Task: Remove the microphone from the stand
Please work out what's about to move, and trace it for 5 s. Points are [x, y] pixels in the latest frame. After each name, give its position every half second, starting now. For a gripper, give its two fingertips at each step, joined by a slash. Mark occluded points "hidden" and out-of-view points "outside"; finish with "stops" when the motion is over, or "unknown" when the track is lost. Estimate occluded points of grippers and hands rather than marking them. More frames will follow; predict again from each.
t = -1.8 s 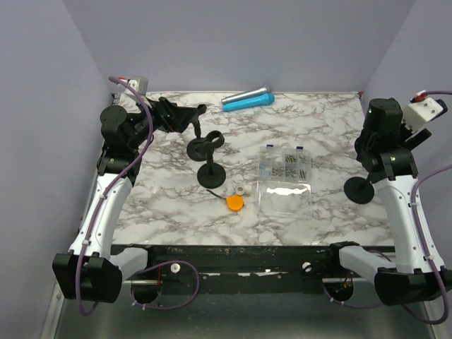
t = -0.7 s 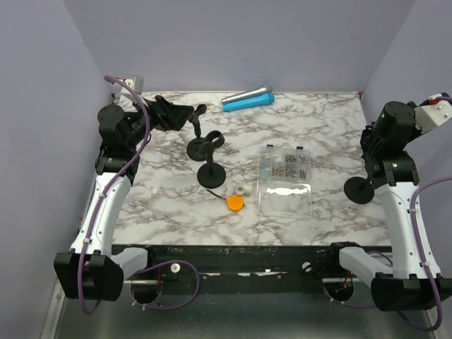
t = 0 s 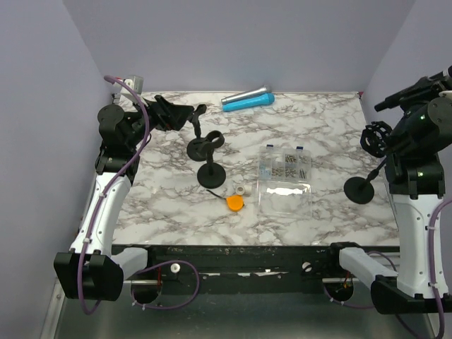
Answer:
black microphone: [413, 91] [330, 89] [271, 102] [256, 118] [253, 119] [252, 112] stops
robot's left gripper: [173, 103]/[192, 106] [173, 103]/[192, 106] [168, 102]/[187, 104] [169, 103]/[187, 104] [164, 102]/[182, 102] [164, 102]/[182, 102] [164, 102]/[182, 102] [165, 103]/[182, 102] [173, 104]/[190, 105] [179, 106]/[196, 107] [182, 107]/[199, 109]
robot's right gripper: [426, 78]/[433, 87] [316, 72]/[324, 78] [271, 98]/[275, 104] [257, 117]/[258, 124] [257, 116]/[257, 123] [253, 111]/[254, 120] [250, 105]/[252, 122] [249, 112]/[263, 128] [258, 154]/[277, 156] [299, 154]/[320, 153] [334, 131]/[360, 141]

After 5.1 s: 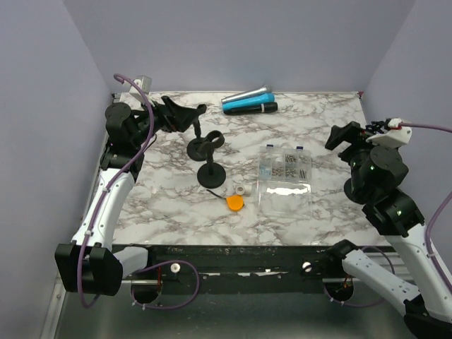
robot's left gripper: [182, 107]/[199, 110] [182, 108]/[199, 110] [182, 108]/[199, 111] [190, 110]/[207, 114] [205, 117]/[224, 126] stops
robot's right gripper: [337, 126]/[364, 137] [357, 106]/[382, 122] [409, 116]/[424, 137] [405, 147]/[411, 163] [409, 151]/[413, 164] [412, 150]/[416, 165] [401, 149]/[403, 158] [396, 151]/[399, 158] [398, 147]/[401, 155] [396, 149]/[398, 157] [399, 151]/[400, 157]

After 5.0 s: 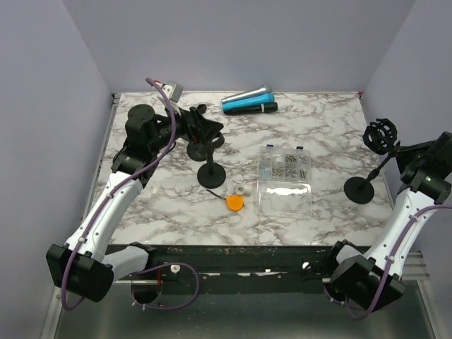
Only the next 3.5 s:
black stand with shock mount: [371, 161] [372, 162] [371, 165] [367, 172] stops
robot's left gripper: [204, 116]/[223, 124] [204, 116]/[223, 124] [204, 116]/[222, 124] [204, 116]/[222, 124] [202, 115]/[221, 124] [198, 113]/[218, 124] [178, 130]/[200, 143] [136, 164]/[161, 179]
robot's right gripper: [399, 151]/[400, 157] [400, 153]/[401, 158] [395, 163]/[395, 167] [386, 173]/[386, 177] [397, 143]/[403, 161] [323, 114]/[338, 129] [260, 151]/[283, 155] [297, 152]/[317, 151]

